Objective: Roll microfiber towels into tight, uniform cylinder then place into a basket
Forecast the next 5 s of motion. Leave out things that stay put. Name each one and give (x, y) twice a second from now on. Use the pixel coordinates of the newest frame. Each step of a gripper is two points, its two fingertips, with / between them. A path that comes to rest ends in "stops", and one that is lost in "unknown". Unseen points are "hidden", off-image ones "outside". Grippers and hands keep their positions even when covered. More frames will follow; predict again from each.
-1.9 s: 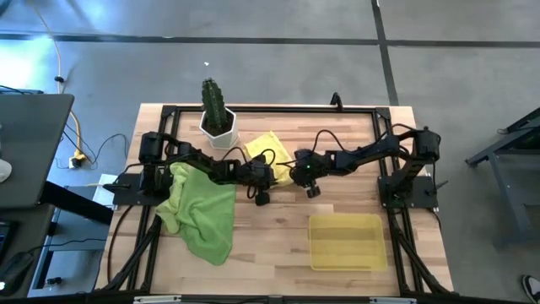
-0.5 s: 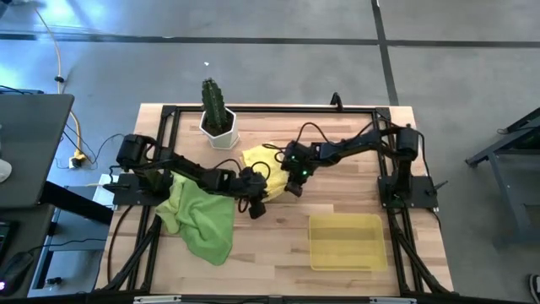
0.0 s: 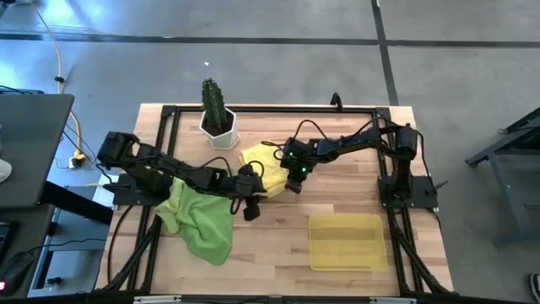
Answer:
robot's left gripper: (267, 193)/(268, 197) (266, 187)/(268, 195) (263, 190)/(265, 195) (265, 207)/(265, 207) (266, 202)/(266, 202) (266, 202)/(266, 202) (266, 202)/(266, 202) (266, 203)/(266, 203) (262, 205)/(263, 210) (261, 192)/(262, 200) (269, 187)/(270, 194)

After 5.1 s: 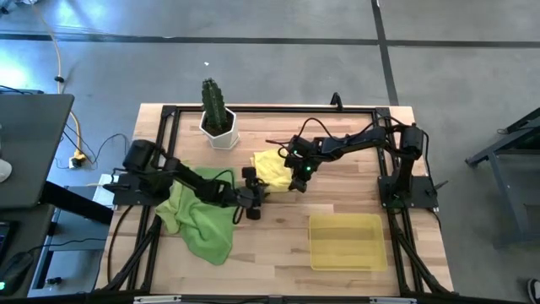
robot's left gripper: (269, 186)/(270, 193) (265, 193)/(266, 197) (268, 202)/(268, 203) (267, 195)/(267, 195) (266, 195)/(266, 195) (265, 194)/(266, 195) (266, 194)/(266, 195) (266, 194)/(266, 194) (266, 195)/(266, 196) (261, 196)/(263, 199) (263, 191)/(263, 198)
robot's right gripper: (289, 189)/(289, 189) (289, 188)/(289, 187) (293, 185)/(290, 178) (287, 187)/(284, 182) (295, 186)/(293, 182) (303, 187)/(302, 183) (297, 184)/(296, 176) (291, 188)/(288, 180) (287, 185)/(285, 177) (289, 183)/(289, 182) (290, 189)/(290, 189)

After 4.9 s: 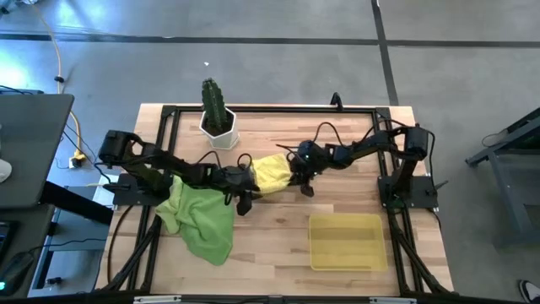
yellow microfiber towel: (272, 174) (276, 176) (277, 175) (275, 176) (275, 177) (275, 178) (273, 180) stops

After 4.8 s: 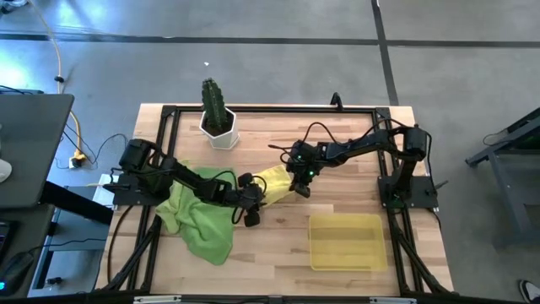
robot's right gripper: (289, 190)/(289, 189) (291, 179)/(290, 172) (289, 186)/(286, 179) (290, 195)/(287, 188) (289, 198)/(286, 191) (289, 191)/(286, 184) (288, 189)/(286, 182) (288, 191)/(284, 184) (286, 189)/(283, 180) (286, 186)/(286, 185) (287, 189)/(287, 189)

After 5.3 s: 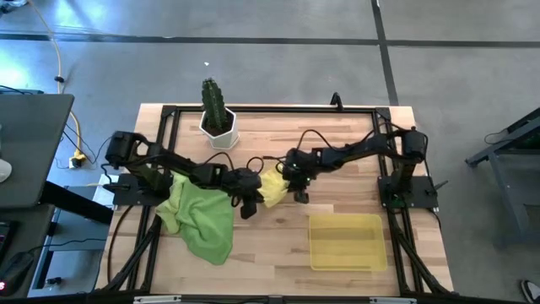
yellow microfiber towel: (273, 187) (279, 183) (279, 184) (278, 185) (278, 185) (278, 185) (277, 186) (274, 186) (275, 181) (280, 176) (281, 176)
robot's left gripper: (264, 199)/(264, 201) (268, 197)/(268, 200) (269, 191)/(269, 197) (266, 192)/(268, 198) (266, 200)/(267, 201) (266, 202)/(266, 202) (266, 202)/(266, 203) (265, 203)/(265, 204) (262, 199)/(263, 204) (268, 185)/(269, 191) (269, 179)/(270, 184)
robot's right gripper: (291, 193)/(291, 193) (290, 189)/(290, 189) (289, 191)/(289, 191) (288, 191)/(288, 190) (293, 184)/(291, 179) (295, 193)/(291, 186) (291, 191)/(286, 182) (290, 186)/(289, 185) stops

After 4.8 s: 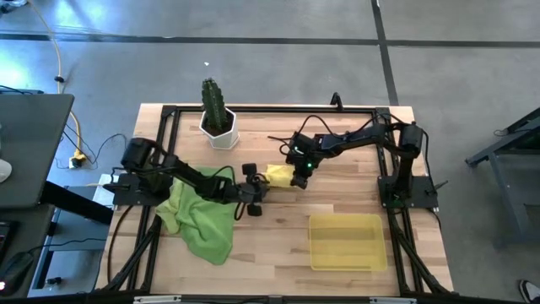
robot's right gripper: (292, 186)/(292, 185) (291, 185)/(291, 185) (291, 186)/(291, 186) (291, 187)/(291, 186) (294, 184)/(291, 176) (290, 182)/(288, 175) (294, 182)/(293, 175) (294, 181)/(294, 177) (294, 181)/(294, 181) (296, 187)/(296, 187) (297, 187)/(297, 187)

